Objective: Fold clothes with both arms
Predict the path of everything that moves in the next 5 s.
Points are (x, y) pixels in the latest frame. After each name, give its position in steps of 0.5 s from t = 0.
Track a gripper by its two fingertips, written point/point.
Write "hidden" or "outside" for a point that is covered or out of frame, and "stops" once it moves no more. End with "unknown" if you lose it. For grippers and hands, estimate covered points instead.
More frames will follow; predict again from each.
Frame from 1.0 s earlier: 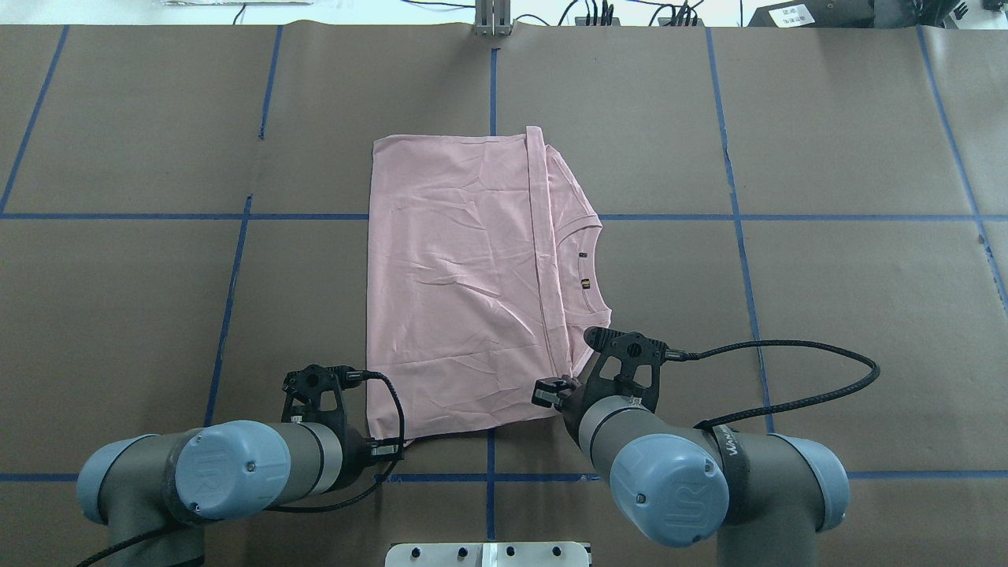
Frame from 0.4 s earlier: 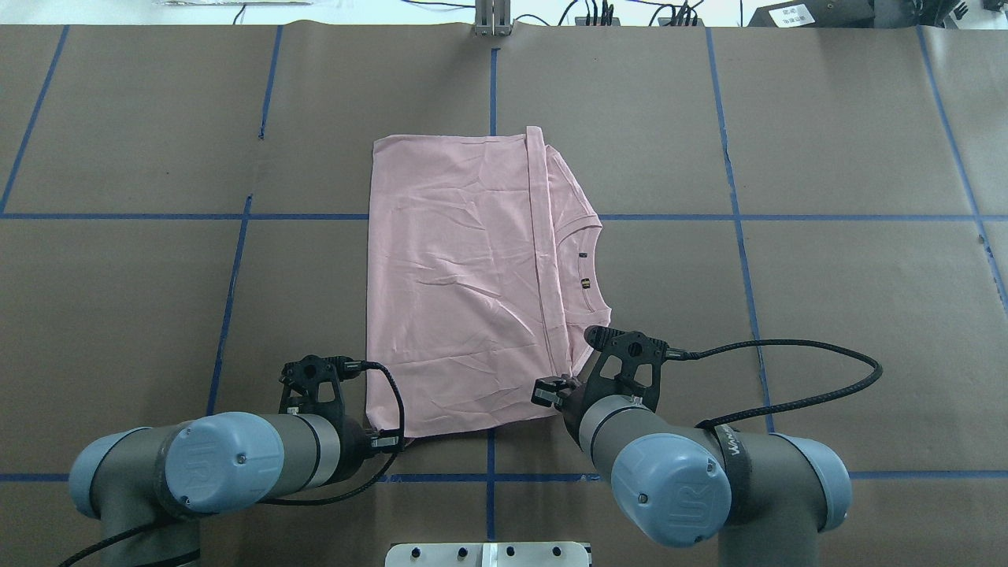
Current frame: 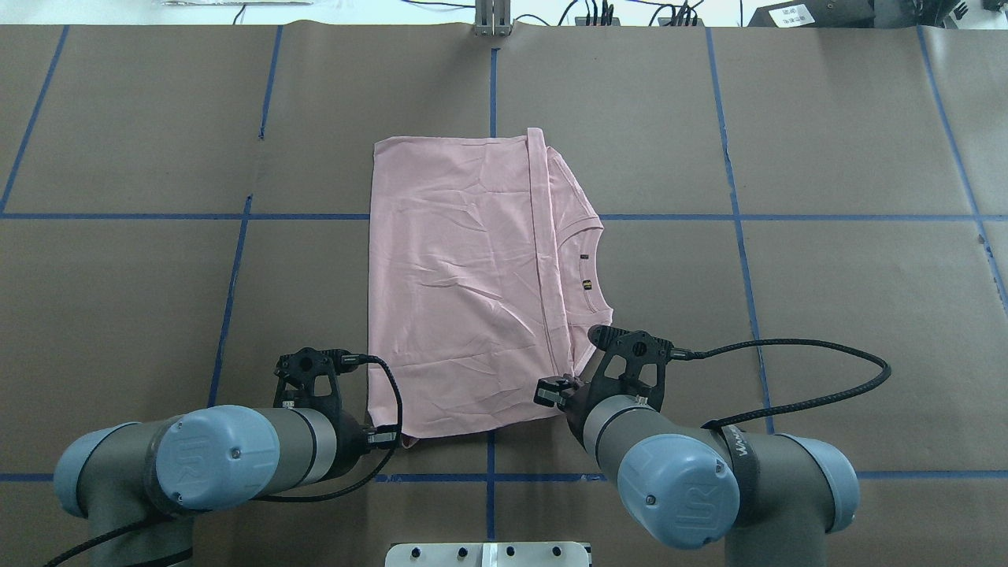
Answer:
pink T-shirt: (480, 283) (480, 285) (480, 285) (480, 285) (480, 285) (480, 285) (480, 286) (491, 326) (500, 352) (499, 329) (499, 311)
robot's left gripper: (380, 434)/(382, 434) (368, 435)/(386, 433) (355, 436)/(391, 434) (359, 428)/(401, 428) (357, 429)/(398, 429) (370, 429)/(400, 428) (388, 427)/(389, 427) (392, 430)/(392, 430) (394, 421)/(395, 421) (397, 338)/(397, 338) (403, 246)/(405, 246)
robot's right gripper: (565, 381)/(568, 382) (565, 382)/(568, 383) (564, 382)/(568, 383) (565, 383)/(568, 383) (566, 383)/(569, 384) (565, 383)/(569, 384) (565, 383)/(568, 384) (574, 394)/(578, 395) (584, 412)/(588, 412) (568, 336)/(572, 337) (569, 258)/(573, 259)

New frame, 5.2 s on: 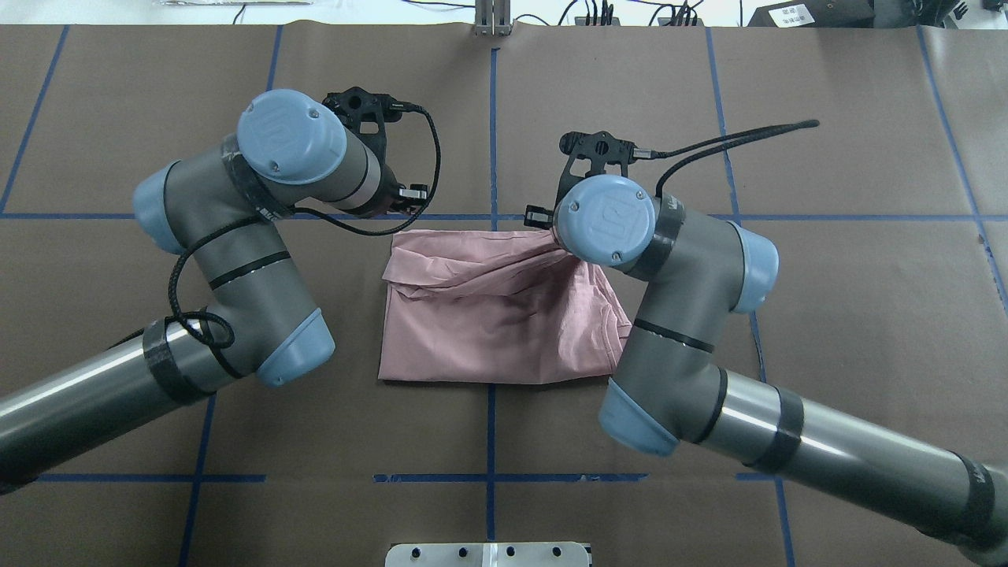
robot's left gripper: (386, 207)/(405, 208) (334, 155)/(388, 164) (295, 154)/(352, 170) (139, 94)/(200, 128) outside outside outside outside outside outside outside
robot's right gripper: (564, 223)/(575, 225) (572, 162)/(626, 165) (610, 147)/(668, 149) (771, 115)/(832, 103) outside outside outside outside outside stops

